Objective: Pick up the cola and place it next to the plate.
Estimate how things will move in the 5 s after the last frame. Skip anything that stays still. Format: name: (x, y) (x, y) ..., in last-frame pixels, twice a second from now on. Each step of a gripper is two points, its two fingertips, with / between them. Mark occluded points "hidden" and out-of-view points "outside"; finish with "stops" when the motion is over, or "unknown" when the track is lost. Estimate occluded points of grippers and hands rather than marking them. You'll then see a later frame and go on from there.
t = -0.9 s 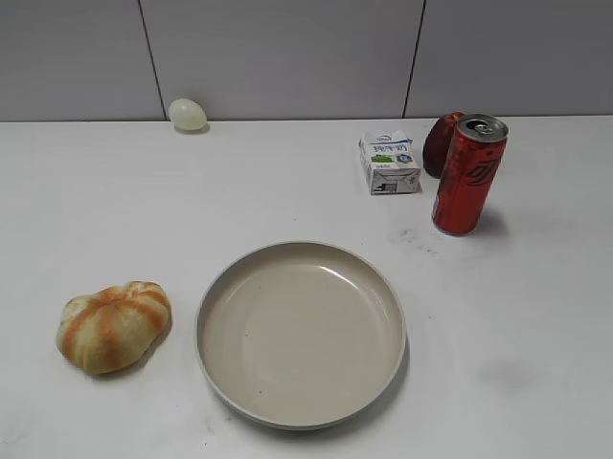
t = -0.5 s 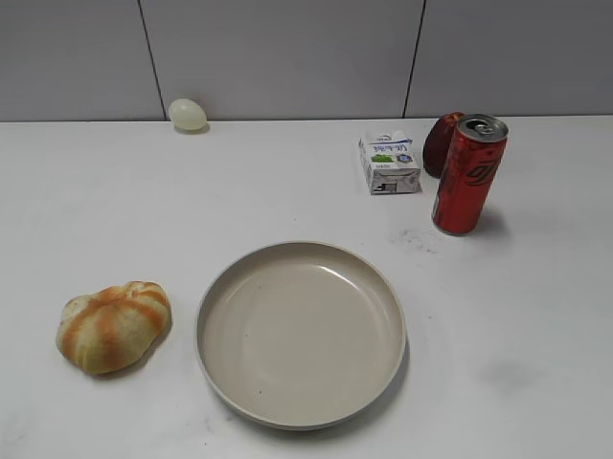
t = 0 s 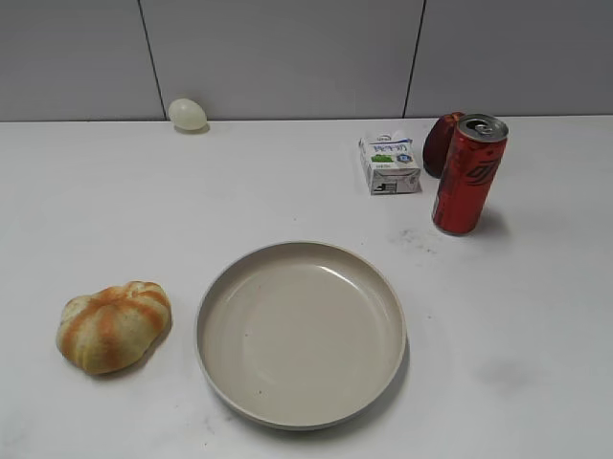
red cola can: (469, 175) (469, 175) (469, 175) (469, 175) (469, 175) (469, 175) (471, 183) (476, 205) (481, 226) (471, 249) (458, 273)
black robot gripper: outside outside outside (460, 80)/(527, 79) (452, 119)/(515, 116) (451, 138)/(509, 135) (452, 158)/(509, 154) (455, 181)/(516, 173) (458, 204)/(524, 193) (448, 228)/(514, 217) (436, 253)/(502, 241)

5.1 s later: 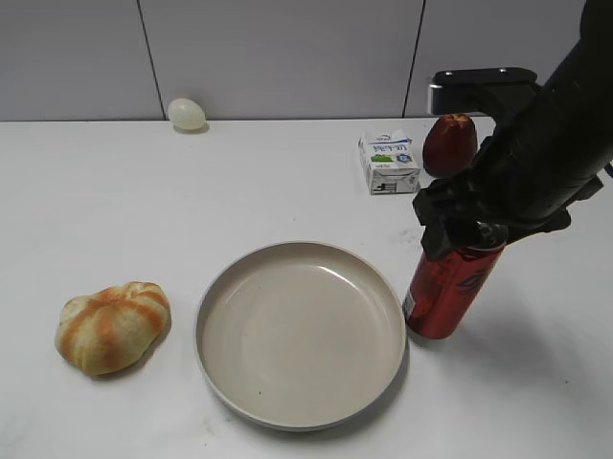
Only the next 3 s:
black robot gripper: (433, 259)/(499, 247) (430, 255)/(498, 245) (508, 163)/(556, 158) (582, 75)/(611, 75) outside outside outside

